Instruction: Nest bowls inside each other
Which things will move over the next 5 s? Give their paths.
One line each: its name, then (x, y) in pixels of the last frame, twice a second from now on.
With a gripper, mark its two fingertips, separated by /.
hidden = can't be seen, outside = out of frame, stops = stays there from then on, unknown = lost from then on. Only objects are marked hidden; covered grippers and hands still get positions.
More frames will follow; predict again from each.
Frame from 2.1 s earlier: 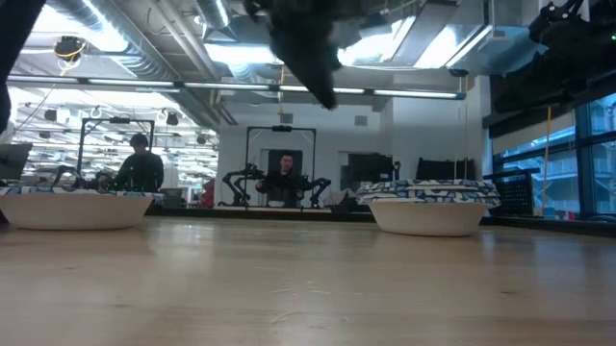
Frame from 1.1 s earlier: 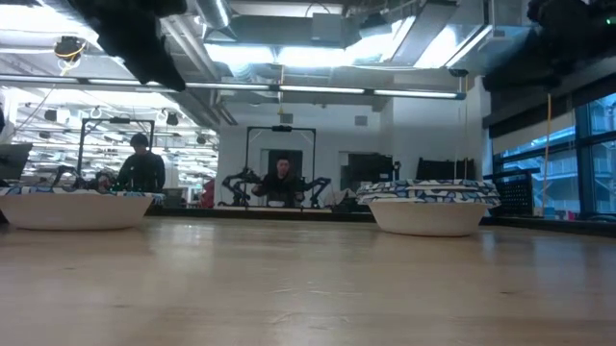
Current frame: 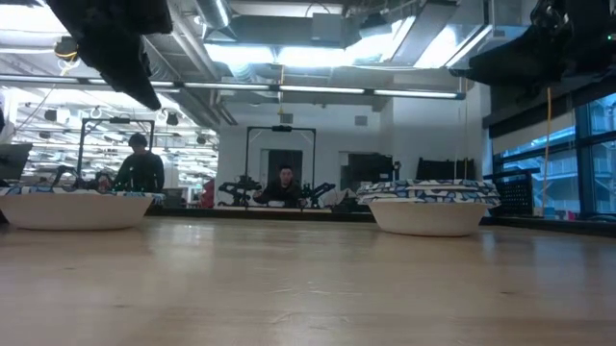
blue-patterned paper bowl: (77, 209) (77, 209) (77, 209) (77, 209) (77, 209) (75, 209) (84, 205) (101, 200) (192, 151) (271, 134) (333, 135)
robot's left gripper: (157, 110)/(157, 110) (107, 170)/(106, 168) (100, 167)/(99, 159) (91, 170)/(94, 161) (78, 194)/(78, 187) (72, 208)/(72, 203) (72, 207)/(72, 204) (79, 201)/(79, 201) (189, 131)/(189, 131) (255, 122)/(255, 122) (334, 105)/(334, 105)
robot's right gripper: (468, 63)/(465, 73) (467, 65)/(465, 74) (467, 66)/(464, 76) (466, 66)/(464, 76) (465, 67)/(464, 78) (466, 67)/(464, 78) (466, 68)/(464, 78) (466, 68)/(464, 79) (466, 68)/(464, 79) (465, 72)/(465, 81) (466, 82)/(466, 90)

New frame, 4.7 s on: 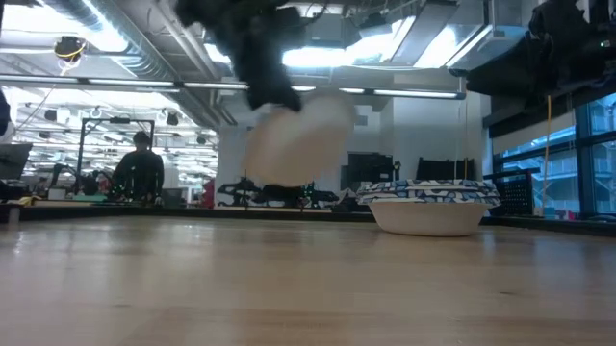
blue-patterned paper bowl: (299, 137) (355, 134) (397, 149) (402, 161) (404, 169) (407, 180) (410, 191) stops
stack of patterned paper bowls: (428, 207) (428, 207) (428, 207) (423, 207) (417, 206) (413, 206) stops
robot's left gripper: (297, 112)/(297, 112) (355, 114)/(355, 114) (394, 131)/(394, 131) (404, 144)/(404, 144) (403, 156)/(403, 156) (404, 160)/(405, 159) (414, 147)/(417, 144) (386, 48)/(387, 41) (311, 37)/(311, 29) (238, 80)/(240, 77) (198, 93)/(202, 90)
robot's right gripper: (465, 76)/(465, 85) (466, 86)/(466, 93) (466, 89)/(467, 96) (467, 89)/(467, 96) (467, 89)/(467, 96) (467, 89)/(467, 96) (467, 90)/(467, 97) (468, 84)/(468, 91) (461, 79)/(464, 84) (447, 91)/(453, 95) (444, 102)/(450, 105)

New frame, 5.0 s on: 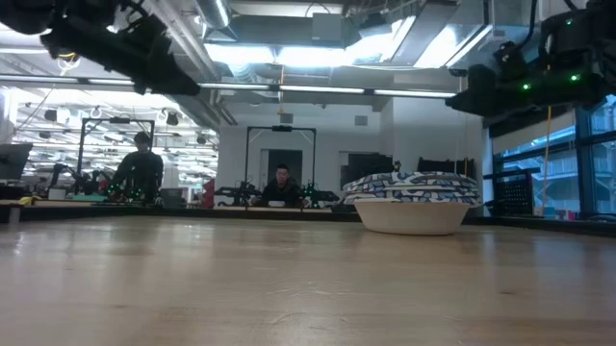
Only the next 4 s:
robot's left gripper: (198, 93)/(202, 90) (191, 108)/(194, 106) (188, 123)/(192, 121) stops
robot's right gripper: (444, 102)/(450, 105) (446, 118)/(452, 121) stops

